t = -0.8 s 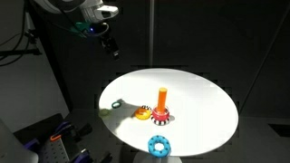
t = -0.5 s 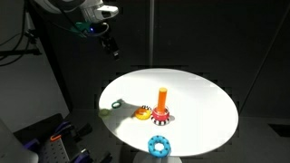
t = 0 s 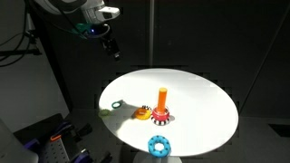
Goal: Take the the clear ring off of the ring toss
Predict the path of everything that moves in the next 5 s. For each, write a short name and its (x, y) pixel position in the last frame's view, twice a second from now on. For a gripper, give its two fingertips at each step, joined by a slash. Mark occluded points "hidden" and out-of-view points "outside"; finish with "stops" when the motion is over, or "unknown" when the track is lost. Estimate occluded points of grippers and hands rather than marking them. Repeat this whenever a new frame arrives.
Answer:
gripper: (118, 61)/(111, 56) (125, 72)/(118, 67) (138, 80)/(130, 75) (145, 89)/(136, 83) (145, 89)/(136, 83) (146, 97)/(138, 90) (152, 106)/(144, 97) (156, 109)/(148, 100) (158, 110)/(150, 102) (160, 113)/(152, 104) (161, 115)/(154, 106)

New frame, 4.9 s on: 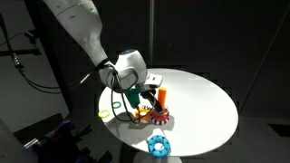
clear ring: (160, 110) (162, 105) (163, 100) (164, 94) (164, 86) (160, 79) (154, 78) (147, 83) (149, 90) (151, 97) (155, 101)
gripper: (161, 114)/(154, 105) (161, 116)/(155, 108) (162, 112)/(156, 104) (164, 102)/(157, 95) (163, 93)/(156, 87) (160, 86)/(153, 80) (153, 85)/(147, 78) (146, 89)/(140, 82) (142, 94)/(135, 87) (141, 102)/(135, 94) (140, 106)/(134, 98)

